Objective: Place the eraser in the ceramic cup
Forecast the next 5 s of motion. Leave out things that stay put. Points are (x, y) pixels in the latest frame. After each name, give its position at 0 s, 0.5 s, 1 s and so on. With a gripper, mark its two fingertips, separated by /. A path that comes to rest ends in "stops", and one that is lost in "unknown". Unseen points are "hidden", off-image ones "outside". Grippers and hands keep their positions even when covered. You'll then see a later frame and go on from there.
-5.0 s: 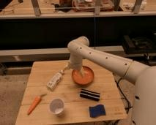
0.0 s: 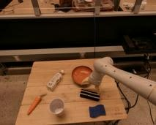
robot's right gripper: (97, 92)/(82, 84) (97, 92)/(82, 85) (99, 93)/(87, 81) (101, 95)/(95, 80) (99, 98)/(97, 81) (97, 99)/(95, 83) (95, 100)/(95, 84) (95, 101)/(94, 85) (95, 99)/(94, 87) (95, 99)/(94, 86) (95, 95)/(94, 90)

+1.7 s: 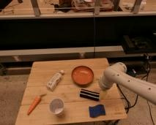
black striped eraser: (90, 95) (90, 95) (90, 95) (90, 94) (90, 94) (90, 94) (90, 94) (89, 94) (86, 94) (84, 94) (82, 94)
robot's right gripper: (101, 96)/(96, 80) (98, 99)/(96, 82) (96, 100)/(95, 84) (96, 101)/(95, 86) (95, 100)/(95, 86) (95, 100)/(94, 86) (95, 97)/(94, 87) (95, 94)/(94, 90) (93, 91)/(92, 90) (91, 90)/(91, 89) (90, 89)/(90, 88)

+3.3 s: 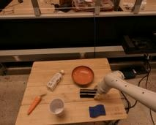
black striped eraser: (90, 94) (87, 94) (85, 94) (83, 94) (81, 94) (78, 94) (76, 95) (74, 95) (71, 95) (69, 95) (67, 95)
pale translucent cup: (57, 107) (57, 108) (56, 108) (56, 108) (56, 108) (55, 109) (55, 109) (55, 109) (54, 110) stops
robot's right gripper: (95, 95)/(94, 90) (92, 92)/(92, 91) (91, 91)/(91, 90) (91, 90)/(91, 89) (89, 87)/(89, 86) (86, 85)/(86, 84) (83, 86)/(82, 85) (80, 87)/(79, 86) (78, 87)/(77, 86) (75, 87)/(74, 86) (72, 88)/(71, 87)

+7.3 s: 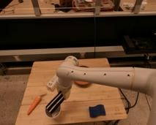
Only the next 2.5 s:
black striped eraser: (56, 102) (55, 101) (54, 102) (52, 102) (50, 103) (50, 107)
robot's right gripper: (61, 93)/(60, 92) (60, 93)/(59, 92) (59, 94)/(58, 93) (58, 94)/(57, 93) (54, 92)/(53, 91) (56, 99)/(55, 98)

